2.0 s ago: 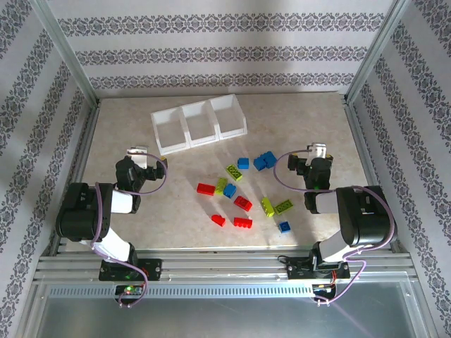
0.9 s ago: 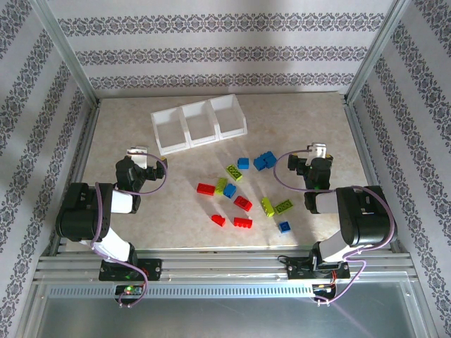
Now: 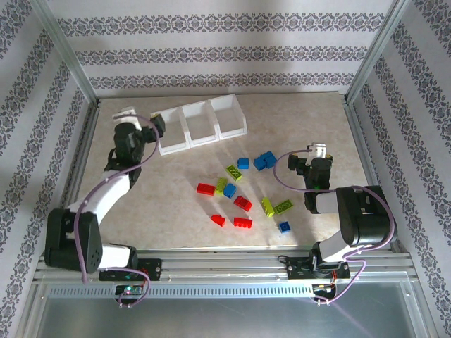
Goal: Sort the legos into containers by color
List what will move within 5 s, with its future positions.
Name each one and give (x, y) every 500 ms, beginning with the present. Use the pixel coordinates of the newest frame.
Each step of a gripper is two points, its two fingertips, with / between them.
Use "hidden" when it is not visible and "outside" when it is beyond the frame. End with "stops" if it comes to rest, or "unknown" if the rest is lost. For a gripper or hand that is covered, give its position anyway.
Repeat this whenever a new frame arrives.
white three-compartment tray: (199, 125) (199, 125) (199, 125) (199, 125) (201, 128) (205, 136) (209, 142) stops
robot's left gripper: (132, 123)/(156, 117) (164, 114)/(187, 109) (174, 122)/(189, 119) (181, 128)/(190, 126) (184, 140)/(192, 139) (188, 149)/(196, 148) (191, 155)/(199, 155) (194, 155)/(203, 155) (193, 153)/(205, 152) (186, 142)/(208, 139) (182, 143)/(205, 140)
robot's right gripper: (296, 153)/(321, 155) (302, 143)/(327, 147) (297, 139)/(323, 144) (290, 144)/(316, 148) (290, 145)/(317, 150) (291, 148)/(317, 154) (288, 154)/(313, 163) (272, 158)/(294, 166) (269, 154)/(289, 161) (270, 145)/(288, 153) (271, 151)/(286, 157)

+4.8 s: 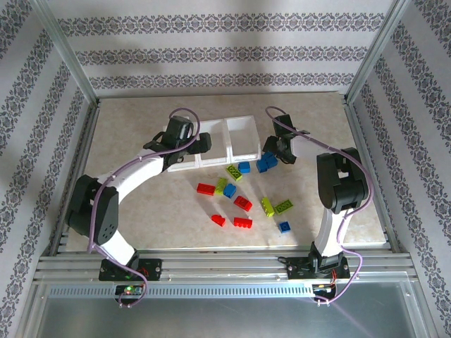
blue lego brick: (268, 156) (272, 165) (272, 176) (271, 184) hidden hidden hidden hidden hidden (244, 145) (241, 146)
blue lego brick: (272, 162) (276, 170) (278, 178) (279, 184) hidden hidden hidden hidden hidden (281, 180) (281, 180)
robot's left gripper: (183, 143)/(206, 141) (181, 143)/(205, 140) (179, 144)/(202, 141) (179, 144)/(202, 141) (179, 145)/(202, 142) (177, 148)/(201, 146) (177, 149)/(200, 146) (172, 147)/(196, 145) (164, 156)/(189, 153) (162, 156)/(186, 153) (166, 164)/(190, 162)
robot's right gripper: (270, 149)/(287, 157) (274, 159)/(288, 164) (269, 174)/(286, 179) (269, 173)/(288, 176) (264, 181)/(279, 184) (262, 188)/(276, 192) (267, 184)/(275, 187) (264, 175)/(268, 176) (243, 140)/(247, 141) (243, 138)/(251, 139) (239, 138)/(253, 138)

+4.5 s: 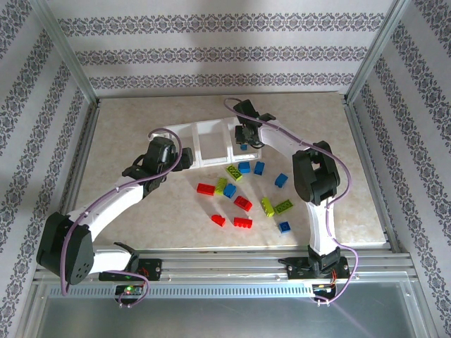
long red lego brick: (206, 189) (206, 189) (206, 189) (206, 189) (204, 192) (202, 197) hidden hidden hidden hidden (180, 149)
robot's left gripper: (162, 156)/(186, 153) (166, 163)/(190, 162) (174, 180)/(199, 178) (183, 180)/(207, 177) (185, 185)/(209, 184) (182, 193)/(205, 195) (188, 198)/(202, 199) (189, 197)/(196, 197) (176, 161)/(183, 161) (172, 141)/(179, 140) (172, 142)/(183, 141)
robot's right gripper: (243, 138)/(251, 139) (239, 138)/(253, 138) (252, 142)/(277, 145) (266, 151)/(290, 157) (269, 152)/(293, 159) (268, 152)/(292, 159) (270, 153)/(294, 160) (273, 154)/(296, 162) (278, 158)/(301, 167) (280, 158)/(304, 168) (282, 166)/(305, 176)

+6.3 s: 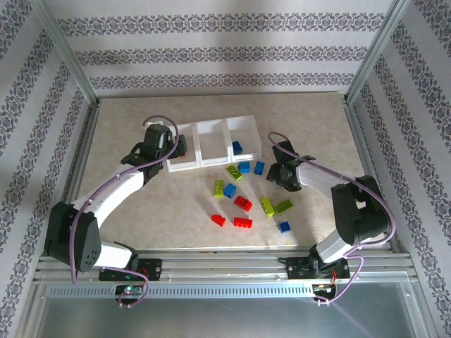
blue lego brick: hidden (278, 178) hidden hidden hidden (247, 149) stops
robot's left gripper: (154, 145)/(179, 141) (151, 146)/(176, 141) (151, 146)/(176, 140) (150, 149)/(175, 144) (146, 149)/(171, 144) stops
robot's right gripper: (274, 177)/(289, 183) (273, 176)/(283, 180) (263, 165)/(269, 166) (249, 139)/(255, 140) (244, 137)/(253, 137) (244, 137)/(254, 137) (248, 139)/(260, 139) (258, 156)/(273, 158) (256, 162)/(270, 165) (255, 168)/(268, 171) (258, 167)/(265, 169)

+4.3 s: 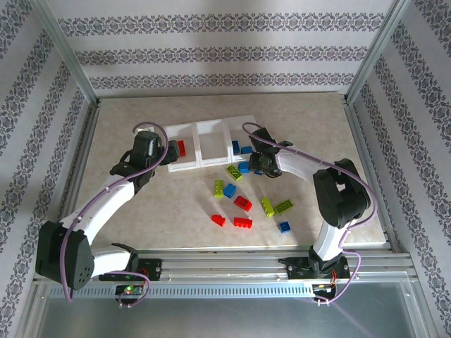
blue lego brick: (259, 168) (260, 168) hidden hidden (245, 143) stops
robot's left gripper: (147, 151)/(172, 146) (147, 151)/(172, 146) (147, 152)/(172, 147) (147, 154)/(172, 149) (147, 155)/(172, 150) (152, 158)/(176, 154) (182, 177)/(206, 182) (205, 206)/(223, 221) (213, 213)/(226, 228) (211, 213)/(223, 225) (210, 212)/(221, 223)
robot's right gripper: (255, 166)/(268, 169) (257, 167)/(267, 169) (258, 167)/(264, 168) (252, 149)/(258, 150) (242, 138)/(251, 138) (241, 138)/(252, 138) (248, 140)/(264, 142) (252, 150)/(277, 153) stops

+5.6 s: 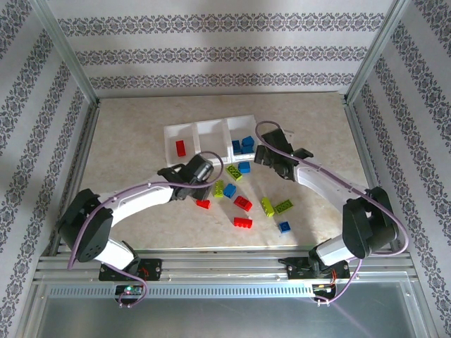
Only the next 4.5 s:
small red lego brick: (203, 204) (203, 204) (203, 204) hidden hidden hidden hidden hidden (181, 151) (181, 151)
robot's left gripper: (192, 184)/(205, 190) (174, 151)/(187, 153) (185, 182)/(203, 187) (192, 200)/(210, 206) (196, 203)/(208, 208) (195, 199)/(206, 203) (180, 171)/(192, 173) (171, 146)/(183, 146) (169, 143)/(186, 143) (162, 135)/(187, 134)
robot's right gripper: (263, 154)/(287, 160) (270, 156)/(295, 164) (274, 157)/(299, 165) (275, 156)/(299, 165) (275, 156)/(299, 165) (275, 156)/(299, 165) (274, 155)/(299, 164) (274, 157)/(298, 166) (277, 167)/(301, 177) (277, 188)/(298, 197)

